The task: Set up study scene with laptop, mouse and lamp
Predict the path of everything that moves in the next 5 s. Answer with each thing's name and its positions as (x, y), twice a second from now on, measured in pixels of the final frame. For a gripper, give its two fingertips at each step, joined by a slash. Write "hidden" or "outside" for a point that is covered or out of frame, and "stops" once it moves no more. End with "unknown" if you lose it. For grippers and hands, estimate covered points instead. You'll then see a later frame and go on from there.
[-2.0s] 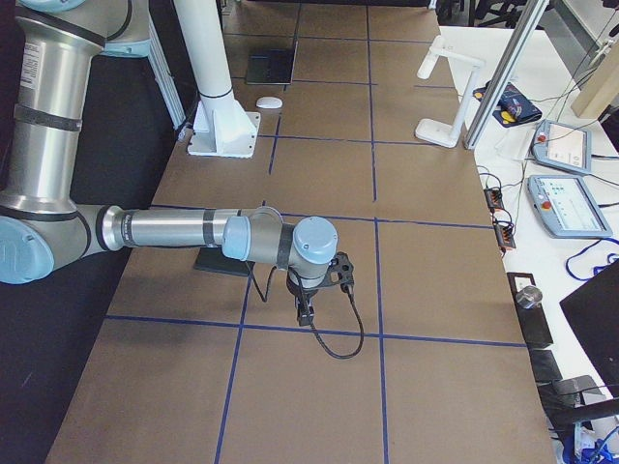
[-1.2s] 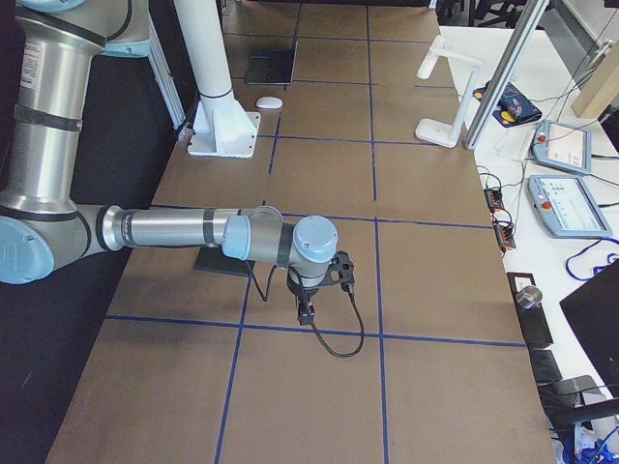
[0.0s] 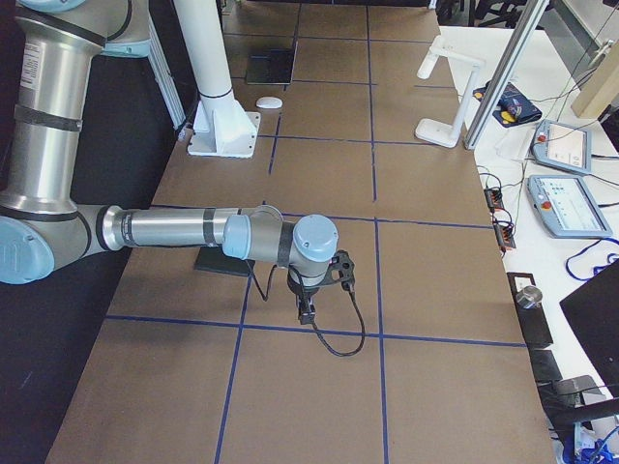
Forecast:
grey laptop: (275, 61) (275, 61) (275, 61) (275, 61) (275, 61) (277, 61) (284, 63) (308, 68) (333, 83) (358, 98) (370, 104)
robot's left gripper: (343, 0)/(330, 4) (325, 18)/(307, 19) (310, 27)/(291, 27) (303, 33)/(286, 31) (300, 38)/(289, 36) (297, 38)/(296, 38) (306, 36)/(305, 36) (330, 37)/(329, 37) (359, 51)/(357, 50) (386, 74)/(385, 74) (397, 83)/(395, 83)

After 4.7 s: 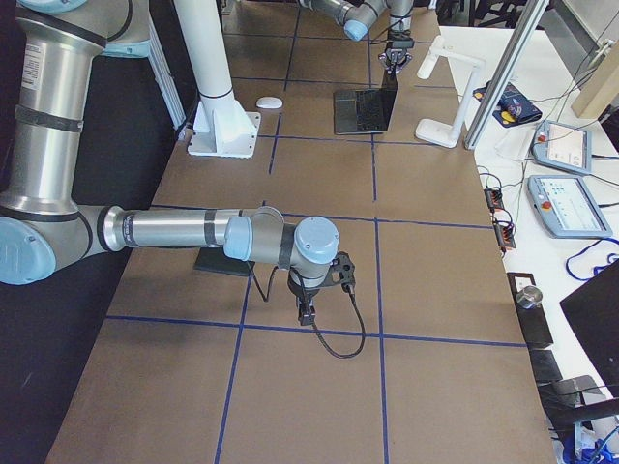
robot's left gripper: (392, 79)/(391, 79) (401, 82)/(393, 82) (402, 67)/(380, 69) (385, 41)/(365, 43) (367, 24)/(356, 31) (357, 7)/(352, 16) (353, 1)/(348, 9) stops
robot's right gripper: (296, 284)/(302, 317) (296, 285)/(302, 318) (296, 285)/(302, 318) (296, 285)/(302, 318) (308, 277)/(315, 309) (317, 247)/(319, 279) (302, 227)/(299, 256) (277, 223)/(273, 250) (259, 245)/(255, 272) (249, 254)/(245, 279) (241, 262)/(238, 284)

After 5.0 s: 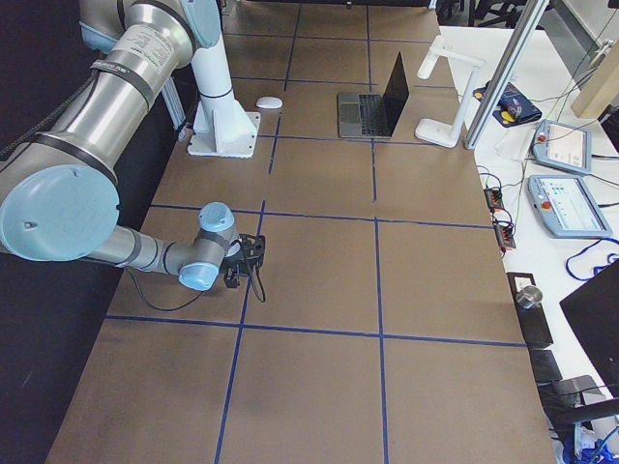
black mouse pad: (225, 257) (225, 257) (226, 255) (227, 249) (240, 234) (259, 214) (278, 193) (312, 176) (346, 159) (371, 148) (372, 150)
robot's right gripper: (241, 262)/(237, 284) (236, 264)/(233, 283) (234, 268)/(232, 283) (236, 263)/(235, 272) (238, 256)/(238, 256) (257, 232)/(257, 232) (295, 199)/(295, 200) (341, 171)/(341, 172) (375, 158)/(375, 158) (383, 151)/(381, 156) (387, 152)/(383, 170)

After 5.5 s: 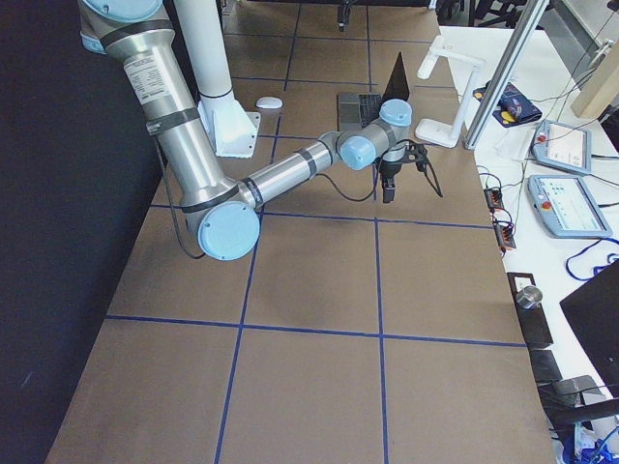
white computer mouse: (269, 102) (269, 102) (269, 102) (269, 102) (269, 102) (269, 102) (269, 102) (281, 107) (300, 114) (319, 121) (339, 131)
robot's left gripper: (345, 24)/(341, 31) (324, 57)/(322, 65) (294, 80)/(292, 89) (279, 88)/(277, 98) (267, 92)/(264, 103) (263, 95)/(259, 106) (264, 97)/(261, 108) (266, 100)/(263, 108) (275, 101)/(272, 108) (305, 115)/(303, 122) (344, 135)/(343, 143)
robot's right gripper: (382, 182)/(385, 203) (358, 239)/(368, 265) (306, 285)/(314, 316) (295, 286)/(302, 318) stops

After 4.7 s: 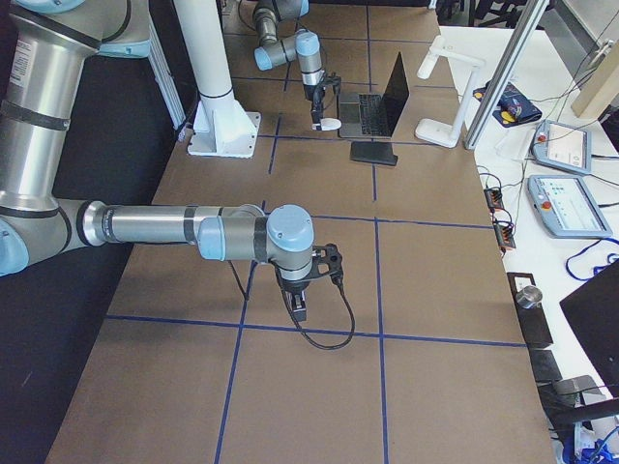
white computer mouse: (327, 124) (347, 135) (366, 146) (373, 151) stops
robot's left gripper: (321, 122)/(319, 130) (354, 143)/(354, 151) (366, 146)/(366, 155) (368, 148)/(368, 157) (369, 143)/(369, 156) (358, 128)/(358, 139) (341, 92)/(338, 102) (346, 52)/(338, 63) (354, 10)/(345, 20) outside outside
robot's right gripper: (293, 282)/(299, 315) (293, 282)/(299, 314) (293, 281)/(299, 314) (294, 281)/(300, 313) (295, 280)/(301, 313) (295, 281)/(300, 314) (295, 282)/(300, 315) (296, 283)/(300, 316) (305, 280)/(309, 313) stops

